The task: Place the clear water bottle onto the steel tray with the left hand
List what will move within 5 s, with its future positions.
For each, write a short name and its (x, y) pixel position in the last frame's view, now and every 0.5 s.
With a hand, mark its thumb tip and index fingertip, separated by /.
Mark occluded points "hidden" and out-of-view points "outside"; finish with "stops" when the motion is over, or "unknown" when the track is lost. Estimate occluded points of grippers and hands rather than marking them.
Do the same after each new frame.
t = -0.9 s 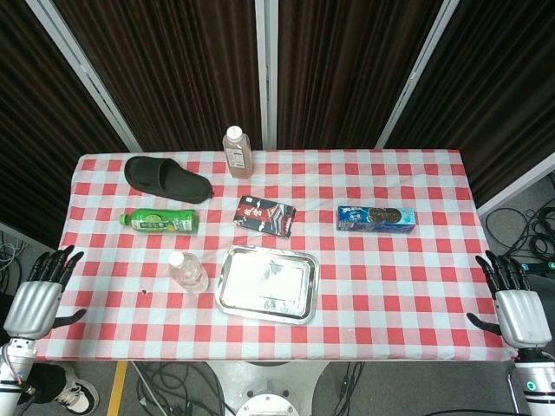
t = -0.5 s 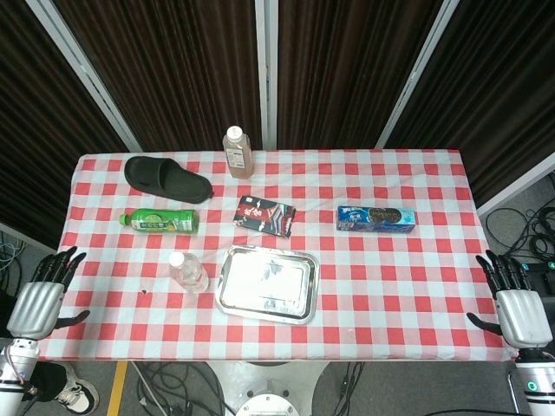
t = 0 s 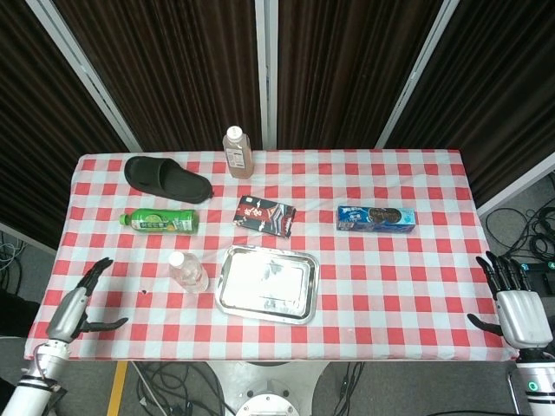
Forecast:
clear water bottle: (189, 272) (189, 272) (193, 270) (189, 271) (191, 262) (198, 223) (198, 217) (182, 231) (180, 214) (183, 204) (199, 218)
left robot hand: (127, 319)/(112, 261) (173, 303)/(157, 246) (206, 289)/(192, 231) (195, 290)/(186, 248) (197, 272)/(185, 241) (204, 236)/(193, 202) (204, 229)/(192, 194) (189, 241)/(174, 209) (188, 224)/(173, 193) (191, 214)/(175, 183) (206, 228)/(190, 195)
right robot hand: (468, 315)/(476, 257) (471, 314)/(481, 256) (475, 312)/(487, 254) stops

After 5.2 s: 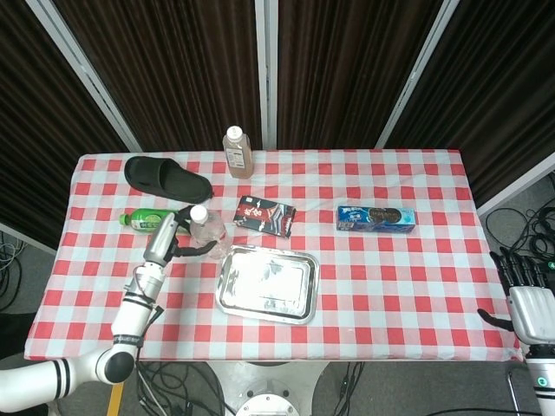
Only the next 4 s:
clear water bottle: (210, 231) (229, 244) (236, 256) (240, 266) (248, 276) (259, 278) stops
left robot hand: (216, 242)/(200, 208) (235, 255)/(218, 223) (242, 266)/(224, 235) (244, 273)/(227, 244) (250, 286)/(237, 248) (257, 291)/(249, 239) (255, 276)/(244, 215) (210, 242)/(197, 176) (112, 259)/(117, 213)
right robot hand: (478, 310)/(490, 252) (480, 310)/(494, 252) (482, 310)/(496, 253) (482, 310)/(497, 252) (483, 308)/(499, 250) (483, 307)/(500, 249) (484, 307)/(501, 249) (484, 310)/(501, 252) (480, 311)/(495, 254)

